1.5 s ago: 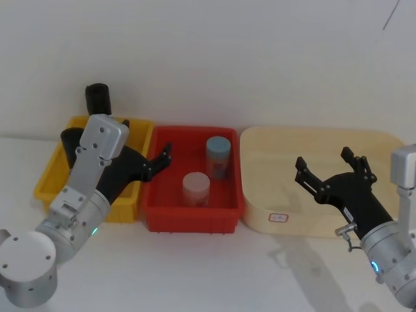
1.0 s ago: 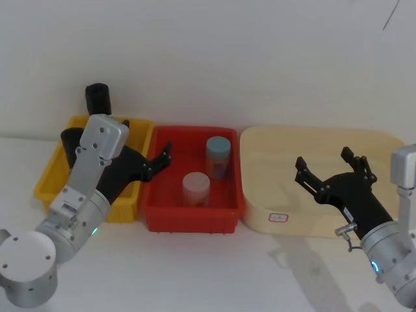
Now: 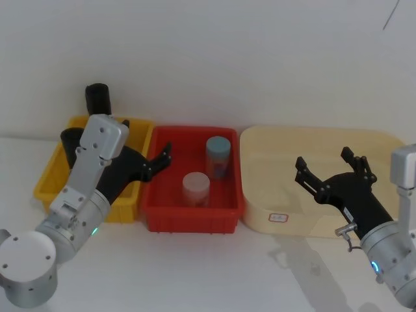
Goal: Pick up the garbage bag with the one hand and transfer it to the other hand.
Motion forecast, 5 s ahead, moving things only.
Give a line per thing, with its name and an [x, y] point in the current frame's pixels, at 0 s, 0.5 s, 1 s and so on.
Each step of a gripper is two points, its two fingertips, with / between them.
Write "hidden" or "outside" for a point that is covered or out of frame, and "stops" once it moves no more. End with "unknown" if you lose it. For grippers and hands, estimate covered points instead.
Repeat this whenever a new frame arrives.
robot's left gripper: [132, 120]/[172, 143] [133, 118]/[173, 141] [116, 113]/[157, 137] [68, 137]/[109, 162] [43, 145]/[83, 169] [41, 137]/[79, 161] [39, 133]/[78, 156] [39, 133]/[77, 153] [44, 134]/[81, 152] [53, 134]/[89, 151] [56, 136]/[91, 154]
robot's right gripper: [299, 158]/[343, 147] [293, 149]/[335, 138] [271, 134]/[307, 120] [247, 128]/[279, 115] [226, 133]/[256, 121] [205, 151]/[234, 137] [191, 167]/[219, 152] [186, 170]/[214, 155] [183, 177]/[209, 161] [179, 179]/[205, 163] [178, 181]/[204, 165]

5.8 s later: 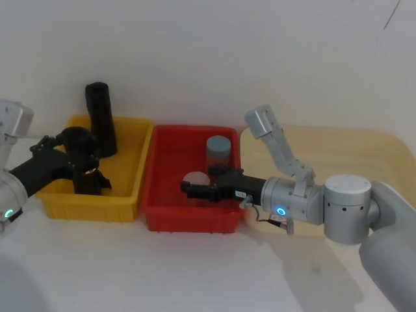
pink-lidded toothpick jar: [196, 190] [196, 190] [196, 190] [196, 190] [196, 190] [197, 189] [197, 188] [208, 173] [232, 155] [279, 167] [327, 179]
robot's left gripper: [68, 133]/[103, 150] [77, 132]/[110, 148] [82, 129]/[116, 145] [86, 131]/[119, 147] [87, 133]/[120, 149] [93, 135]/[115, 146] [95, 137]/[112, 145] stops
robot's right gripper: [180, 183]/[207, 167] [180, 185]/[206, 169] [183, 188]/[209, 170] [182, 190]/[208, 171] [180, 191]/[204, 172] [182, 189]/[199, 175] [182, 189]/[199, 175] [187, 174]/[204, 161] [217, 140]/[237, 126] [264, 130]/[287, 118] [308, 144]/[343, 132]

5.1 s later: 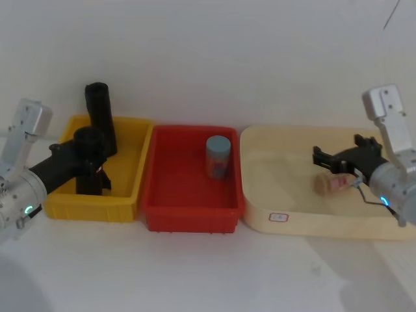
black garbage bag roll: [90, 161] [84, 131] [84, 93] [111, 94] [157, 98] [189, 101] [197, 102] stops
robot's left gripper: [96, 136]/[110, 143] [90, 100]/[104, 107] [84, 55]/[97, 63] [121, 65]/[131, 72] [177, 71]/[185, 79] [202, 73]/[210, 82] [209, 73]/[216, 82] stops
robot's right gripper: [314, 147]/[352, 135] [336, 157]/[376, 146] [343, 160]/[383, 150] [334, 149]/[374, 136] [307, 131]/[347, 110] [296, 133]/[336, 109] [280, 159]/[315, 139] [246, 172]/[278, 151] [218, 161]/[248, 139] [207, 152]/[236, 129] [207, 144]/[238, 121]

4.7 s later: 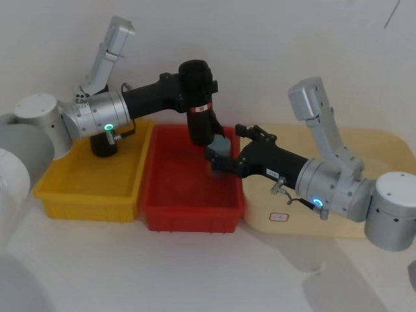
robot's right gripper: [205, 149]/[235, 125] [209, 142]/[239, 120] [208, 144]/[238, 123] [204, 136]/[235, 116] [199, 131]/[229, 111] [194, 129]/[223, 110] [188, 128]/[217, 109] [183, 127]/[212, 108] [177, 127]/[206, 108] [172, 125]/[201, 106] [171, 123]/[200, 104]

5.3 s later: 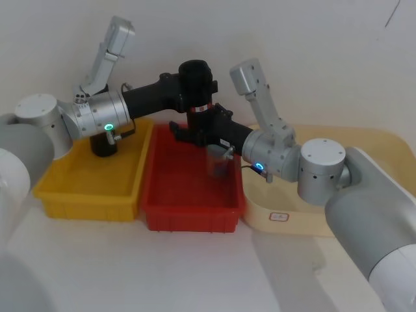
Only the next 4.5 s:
black garbage bag roll: [199, 103] [197, 103] [196, 103] [196, 103] [204, 101] [238, 93] [293, 92] [309, 110] [296, 139] [283, 168]
robot's left gripper: [211, 74]/[219, 83] [211, 74]/[219, 83] [211, 74]/[219, 83] [211, 74]/[219, 83] [208, 69]/[223, 88] stops
robot's right gripper: [169, 123]/[198, 104] [171, 120]/[194, 105] [175, 117]/[190, 108] [175, 117]/[189, 108] [180, 115]/[195, 105] [218, 105]/[234, 97] [272, 103]/[290, 96] [309, 104]/[329, 97] [306, 107]/[342, 94] [307, 107]/[344, 93]

